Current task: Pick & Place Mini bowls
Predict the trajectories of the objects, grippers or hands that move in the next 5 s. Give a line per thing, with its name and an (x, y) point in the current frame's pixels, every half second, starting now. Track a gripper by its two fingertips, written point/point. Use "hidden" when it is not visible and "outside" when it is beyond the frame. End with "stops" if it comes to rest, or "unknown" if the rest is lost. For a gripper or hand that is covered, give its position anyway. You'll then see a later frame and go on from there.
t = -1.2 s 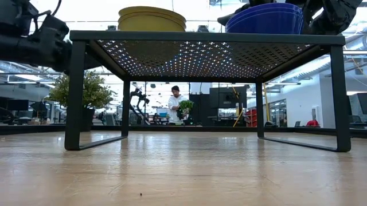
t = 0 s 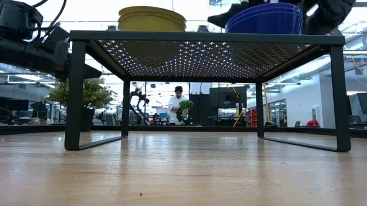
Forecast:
stack of blue bowls: (264, 32) (275, 28) (281, 25) stops
robot's right gripper: (212, 23)/(212, 23) (211, 51)/(211, 51) (249, 37)/(249, 37) (265, 59)/(265, 59) (272, 68)/(272, 68) (285, 56)/(285, 56) (289, 66)/(289, 66) stops

